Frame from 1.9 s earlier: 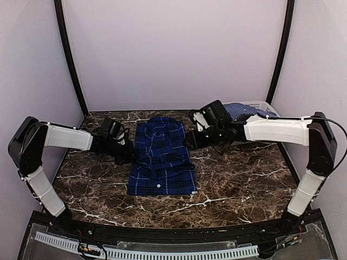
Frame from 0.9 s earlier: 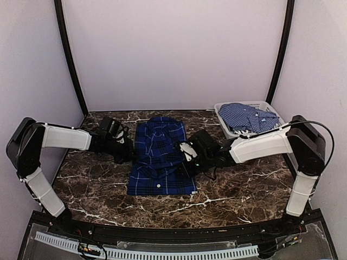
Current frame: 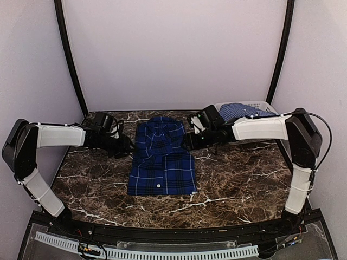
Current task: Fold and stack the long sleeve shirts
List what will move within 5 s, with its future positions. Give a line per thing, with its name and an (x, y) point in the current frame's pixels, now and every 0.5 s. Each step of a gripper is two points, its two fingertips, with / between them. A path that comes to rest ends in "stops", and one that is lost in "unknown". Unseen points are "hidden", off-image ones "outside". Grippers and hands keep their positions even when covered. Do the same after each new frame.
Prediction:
robot's left gripper: (130, 154)/(137, 149) (135, 163)/(141, 160) (140, 162)/(145, 159) (140, 157)/(141, 157) (134, 154)/(139, 152) (134, 162)/(141, 159) (138, 156)/(139, 156) (135, 154)/(136, 154) (129, 152)/(137, 149) (142, 153)/(146, 152) (153, 151)/(156, 151)
robot's right gripper: (182, 146)/(193, 144) (192, 159)/(203, 158) (186, 160)/(195, 159) (186, 153)/(188, 153) (184, 154)/(193, 153) (186, 158)/(192, 157) (185, 154)/(185, 154) (182, 144)/(182, 144) (184, 146)/(195, 145) (166, 146)/(173, 145) (169, 151)/(176, 150)

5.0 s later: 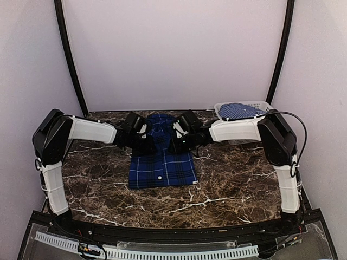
robot's left gripper: (154, 151)/(157, 151) (153, 152)/(156, 151) (155, 151)/(158, 150) (159, 151)/(162, 150) (154, 143)/(164, 140) (139, 158)/(148, 155) (137, 180)/(143, 176) (131, 181)/(137, 178) (127, 189)/(132, 187) stops
robot's right gripper: (169, 151)/(175, 150) (172, 149)/(180, 148) (180, 147)/(186, 146) (187, 154)/(193, 153) (182, 151)/(190, 150) (195, 177)/(200, 176) (196, 181)/(202, 180) (197, 178)/(203, 177) (199, 186)/(204, 186) (202, 185)/(207, 186) (198, 182)/(203, 183)

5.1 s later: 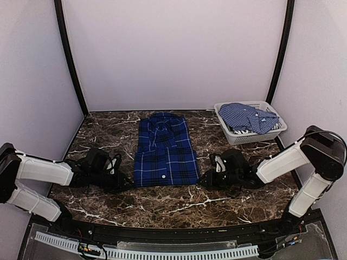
dark blue plaid shirt: (165, 152) (165, 152) (165, 152) (165, 153) (166, 161) (168, 157) (170, 151) (172, 156) (173, 171) (174, 170) (174, 167)
robot's left gripper: (130, 188)/(134, 186) (132, 189)/(136, 187) (134, 188)/(136, 187) (135, 186)/(135, 186) (130, 192)/(130, 192) (136, 164)/(136, 164) (150, 138)/(150, 138) (148, 154)/(149, 154) (140, 156)/(140, 155) (136, 139)/(146, 133) (155, 151)/(159, 150)
robot's right gripper: (197, 182)/(202, 183) (197, 182)/(200, 183) (198, 182)/(200, 183) (197, 183)/(197, 183) (199, 190)/(199, 190) (194, 164)/(194, 164) (190, 130)/(190, 130) (192, 156)/(192, 156) (201, 155)/(201, 155) (199, 136)/(208, 138) (179, 152)/(182, 152)

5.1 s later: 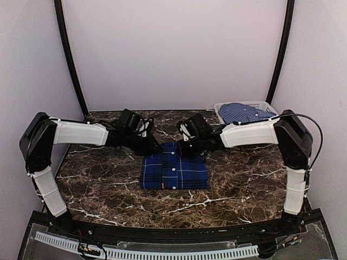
dark blue plaid shirt: (174, 167) (170, 165) (168, 164) (168, 164) (168, 164) (168, 161) (169, 157) (169, 157) (169, 164) (168, 162) (166, 155)
robot's left gripper: (160, 152)/(162, 150) (163, 148)/(165, 147) (160, 147)/(163, 146) (146, 135)/(152, 133) (139, 147)/(145, 145) (145, 145)/(146, 144) (144, 134)/(144, 133) (150, 132)/(150, 132) (148, 140)/(149, 139) (143, 140)/(144, 139) (146, 135)/(146, 135)
robot's right gripper: (177, 151)/(180, 151) (177, 148)/(181, 147) (176, 135)/(183, 135) (177, 145)/(185, 144) (194, 149)/(202, 150) (193, 146)/(194, 146) (197, 134)/(197, 134) (194, 133)/(194, 133) (196, 142)/(196, 142) (201, 141)/(201, 141) (196, 135)/(201, 136)

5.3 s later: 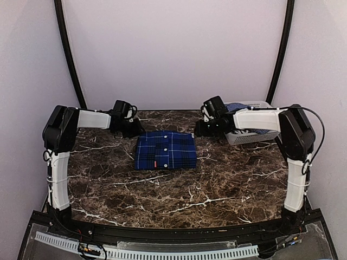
dark blue plaid shirt: (165, 150) (165, 150) (165, 150) (165, 149) (165, 149) (164, 150) (159, 154) (151, 155) (146, 151) (142, 144) (141, 139)
robot's left gripper: (140, 134)/(145, 132) (131, 130)/(139, 126) (129, 159)/(137, 155) (132, 155)/(140, 150) (137, 153)/(144, 150) (140, 153)/(141, 153) (133, 152)/(133, 152) (123, 150)/(124, 150) (126, 132)/(127, 132) (138, 117)/(138, 117) (153, 129)/(153, 128)
robot's right gripper: (194, 132)/(204, 133) (163, 152)/(173, 149) (160, 156)/(173, 152) (169, 148)/(179, 145) (186, 165)/(192, 164) (183, 160)/(193, 158) (183, 152)/(190, 151) (178, 155)/(180, 155) (168, 160)/(169, 159) (145, 155)/(147, 155) (134, 148)/(135, 150)

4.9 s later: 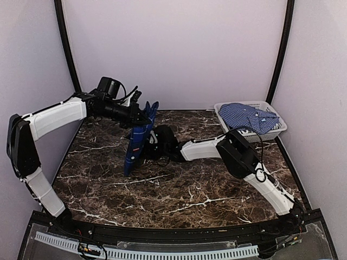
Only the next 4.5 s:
dark blue plaid shirt: (139, 138) (144, 143) (147, 148) (153, 155) (160, 164) (161, 164) (162, 163) (165, 168) stops
robot's left gripper: (150, 123)/(151, 123) (159, 133)/(159, 133) (160, 136)/(160, 136) (185, 162)/(193, 160) (157, 141)/(167, 138) (124, 154)/(133, 150) (134, 160)/(134, 160) (130, 171)/(136, 169) (125, 164)/(134, 160) (129, 173)/(139, 169)
robot's right gripper: (134, 151)/(136, 152) (142, 148)/(143, 149) (164, 142)/(169, 144) (194, 131)/(205, 135) (190, 157)/(203, 158) (187, 168)/(195, 169) (192, 164)/(194, 164) (195, 164)/(198, 164) (189, 165)/(193, 165) (193, 190)/(195, 189)

